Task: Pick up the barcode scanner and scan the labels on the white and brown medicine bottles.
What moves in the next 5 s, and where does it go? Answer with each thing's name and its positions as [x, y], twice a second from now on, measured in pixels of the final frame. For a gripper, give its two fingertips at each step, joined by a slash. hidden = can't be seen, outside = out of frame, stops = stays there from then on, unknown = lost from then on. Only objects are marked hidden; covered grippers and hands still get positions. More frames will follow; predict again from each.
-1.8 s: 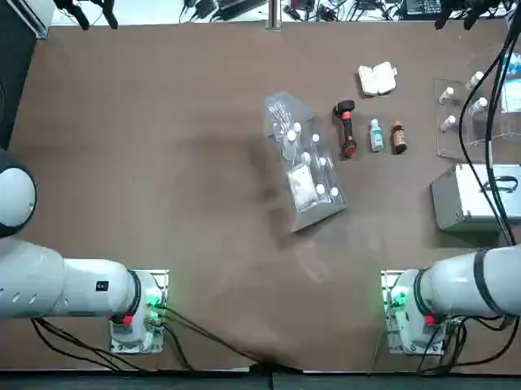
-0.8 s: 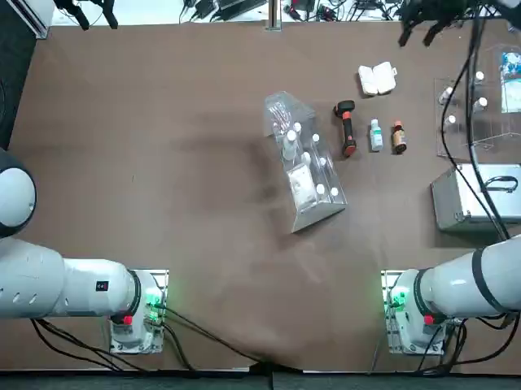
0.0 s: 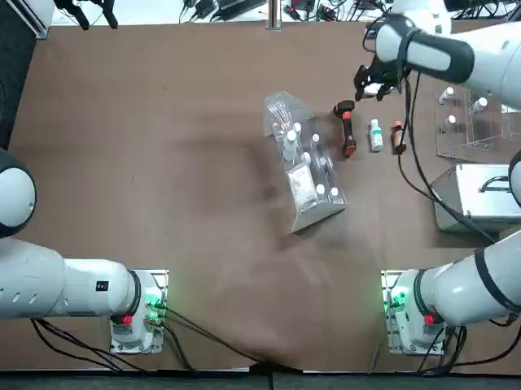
black and orange barcode scanner: [346, 128] [346, 128] [346, 128] [346, 128] [346, 128] [347, 128] [348, 128] [357, 117] [380, 121] [387, 130] [390, 138]
right gripper: [357, 101]/[379, 100] [341, 120]/[364, 120] [338, 127]/[359, 128] [339, 131]/[359, 132] [339, 133]/[359, 135] [341, 133]/[357, 135] [343, 133]/[354, 135] [352, 123]/[364, 124] [375, 126]/[388, 128] [382, 135]/[396, 137] [384, 143]/[399, 144]

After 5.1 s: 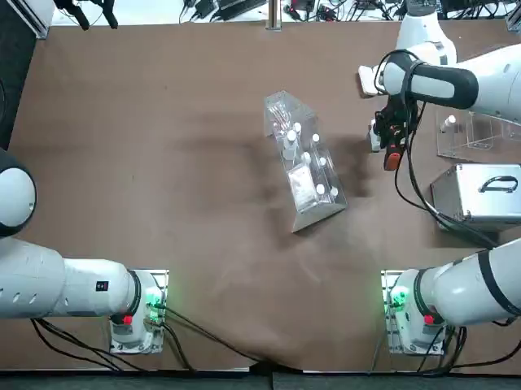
black and orange barcode scanner: [390, 139] [393, 137] [407, 131] [422, 130] [413, 126] [399, 120] [385, 117] [368, 124] [351, 130] [348, 132] [348, 134]
right gripper: [384, 144]/[399, 145] [387, 142]/[402, 144] [402, 136]/[416, 139] [418, 136]/[431, 139] [409, 131]/[422, 133] [395, 126]/[408, 127] [381, 123]/[394, 122] [364, 129]/[376, 129] [346, 135]/[359, 136] [343, 138]/[356, 139] [342, 139]/[357, 140]

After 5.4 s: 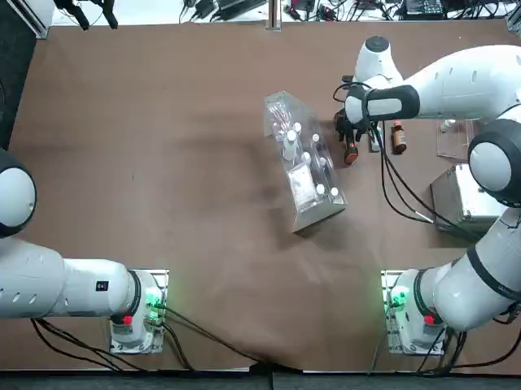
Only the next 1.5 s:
right gripper: [341, 141]/[357, 141] [340, 120]/[361, 119] [371, 86]/[393, 85] [408, 58]/[432, 54]

